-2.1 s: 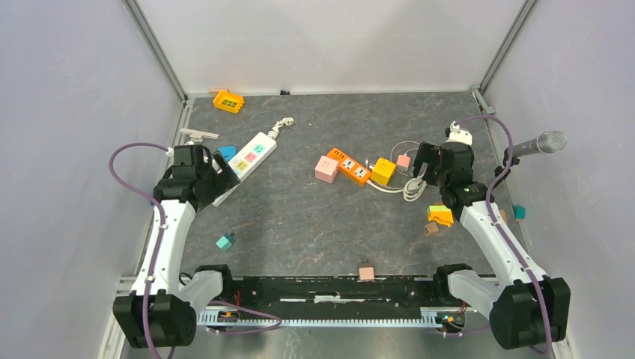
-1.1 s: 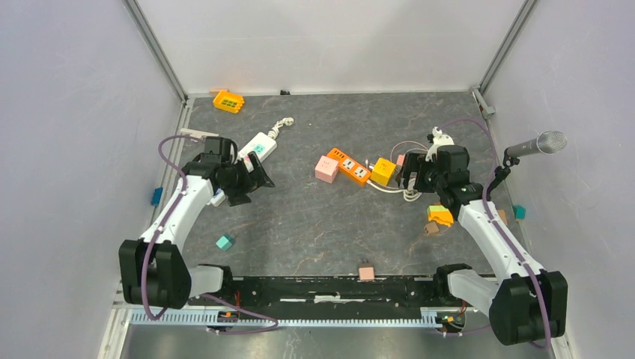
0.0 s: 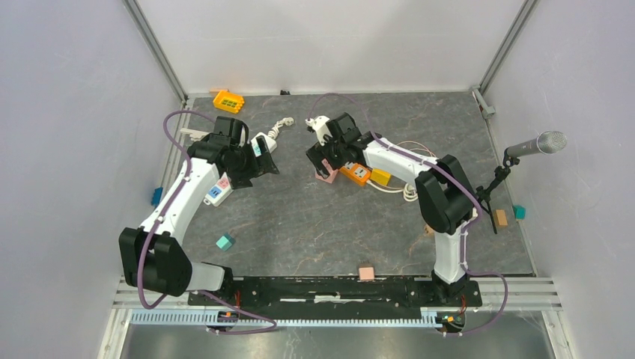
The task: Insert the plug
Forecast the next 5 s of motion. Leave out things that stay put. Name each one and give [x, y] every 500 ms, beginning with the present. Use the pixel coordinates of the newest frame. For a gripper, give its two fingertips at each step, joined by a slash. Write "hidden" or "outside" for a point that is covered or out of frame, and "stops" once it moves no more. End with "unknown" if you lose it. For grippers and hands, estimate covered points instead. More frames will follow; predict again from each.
pink cube plug adapter: [326, 172] [315, 175] [312, 166] [317, 140] [331, 141] [338, 150] [338, 153] [337, 155] [336, 157] stops
robot's left gripper: [253, 183]/[278, 172] [251, 183]/[276, 172] [249, 176]/[274, 165] [240, 135]/[264, 125] [219, 167]/[242, 152] [210, 177]/[229, 166] [209, 175]/[228, 164] [215, 180]/[234, 169] [227, 187]/[243, 175] [218, 176]/[227, 169] [213, 174]/[215, 172]
robot's right gripper: [319, 172]/[337, 155] [315, 182]/[326, 168] [315, 184]/[326, 171] [313, 146]/[325, 129] [329, 152]/[345, 140] [336, 163]/[352, 151] [336, 167]/[352, 156] [335, 170]/[350, 159] [333, 169]/[348, 158] stops

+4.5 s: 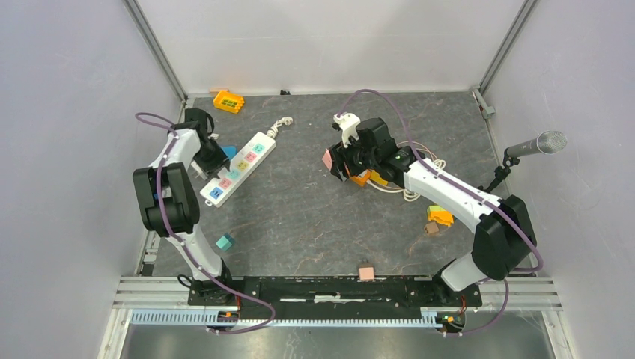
pink cube plug adapter: [334, 159] [333, 160] [332, 161] [333, 159] [336, 157] [338, 156] [343, 159] [349, 163] [354, 167] [358, 169] [360, 172]
white power strip: [238, 169] [239, 170] [246, 174] [265, 177] [273, 178] [279, 183] [294, 201] [301, 216] [307, 227] stops
robot's left gripper: [219, 177]/[228, 170] [213, 173]/[215, 171] [224, 187]/[224, 187] [243, 191]/[258, 184] [260, 187]/[285, 182] [268, 197]/[290, 193] [291, 232]/[316, 230] [290, 213]/[318, 208] [282, 184]/[309, 181] [275, 187]/[301, 186] [280, 198]/[307, 198]
robot's right gripper: [333, 170]/[347, 160] [331, 172]/[345, 161] [331, 173]/[345, 162] [331, 171]/[345, 160] [335, 168]/[349, 158] [338, 166]/[353, 156] [343, 176]/[357, 166] [342, 176]/[355, 164] [345, 183]/[354, 164] [341, 183]/[353, 177] [359, 182]/[374, 172]

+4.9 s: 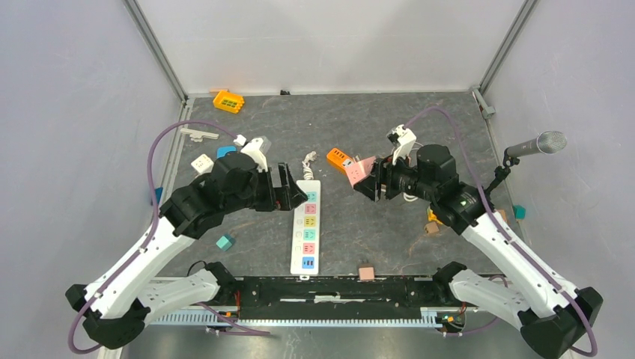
pink cube plug adapter: [361, 172] [352, 179] [337, 184] [322, 184] [311, 182] [306, 178] [303, 176] stops
robot's left gripper: [280, 197]/[306, 196] [281, 204]/[308, 202] [289, 179]/[310, 172] [307, 190]/[321, 185] [311, 186]/[321, 183] [301, 170]/[312, 169] [299, 171]/[307, 187] [295, 161]/[303, 184] [292, 162]/[302, 184] [296, 164]/[304, 188] [298, 162]/[305, 187]
robot's right gripper: [355, 185]/[369, 176] [360, 190]/[374, 175] [342, 196]/[350, 175] [315, 197]/[319, 173] [314, 194]/[321, 170] [329, 168]/[356, 152] [326, 170]/[341, 172] [310, 172]/[320, 178] [310, 168]/[315, 172] [299, 172]/[304, 180] [293, 172]/[293, 179]

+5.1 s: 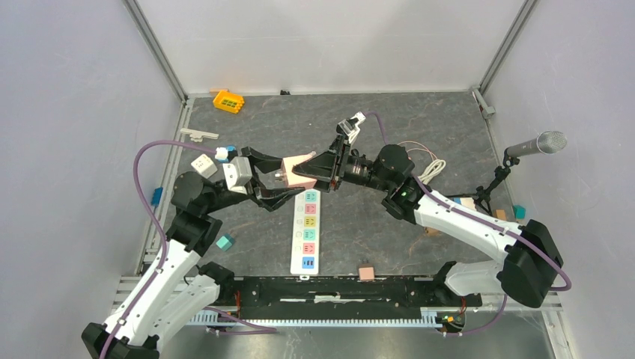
pink cube plug adapter: [300, 171] [320, 198] [331, 217] [323, 196] [313, 200] [321, 221] [329, 237] [333, 231] [336, 226] [345, 211] [339, 203]
robot's left gripper: [297, 161]/[305, 186] [276, 169]/[296, 183] [274, 228]/[297, 225] [280, 251]/[302, 241] [308, 246]/[326, 235] [291, 210]/[312, 208] [277, 191]/[294, 189] [277, 190]/[291, 189] [273, 208]/[289, 206] [262, 201]/[285, 198] [257, 219]/[281, 215]
robot's right gripper: [292, 171]/[293, 179] [310, 189]/[323, 191] [321, 218]/[337, 218] [317, 196]/[334, 196] [298, 199]/[313, 196] [318, 177]/[337, 172] [314, 260]/[330, 251] [317, 250]/[333, 241] [330, 234]/[348, 226] [336, 209]/[355, 205] [330, 205]/[348, 201]

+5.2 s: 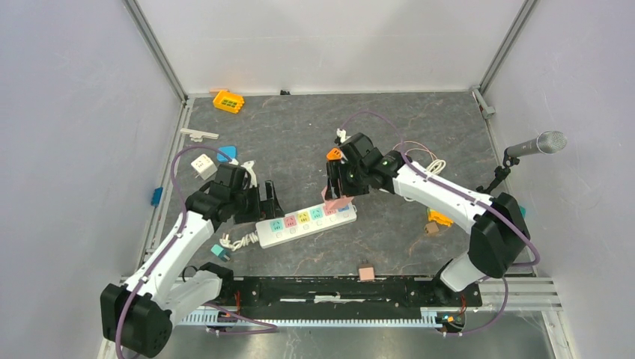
robot's right gripper: [328, 197]/[345, 194] [326, 200]/[343, 197] [325, 203]/[342, 199] [325, 204]/[341, 199] [324, 205]/[341, 199] [323, 200]/[340, 194] [325, 203]/[342, 198] [325, 205]/[342, 199] [323, 206]/[340, 199] [323, 210]/[340, 202] [323, 211]/[340, 204]

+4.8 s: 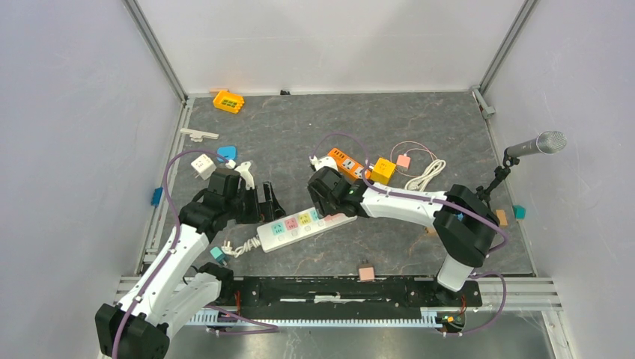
yellow cube plug adapter: [383, 171] [383, 171] [383, 171] [383, 171] [383, 172] [386, 177] [387, 178] [384, 175] [353, 180] [351, 200] [339, 198]
robot's right gripper: [323, 211]/[340, 204] [321, 209]/[338, 201] [321, 194]/[347, 181] [360, 175]/[387, 164] [368, 151]/[393, 143] [372, 186]/[394, 179] [374, 184]/[396, 177] [377, 182]/[394, 176] [352, 188]/[362, 176] [352, 209]/[356, 197] [345, 205]/[352, 192]

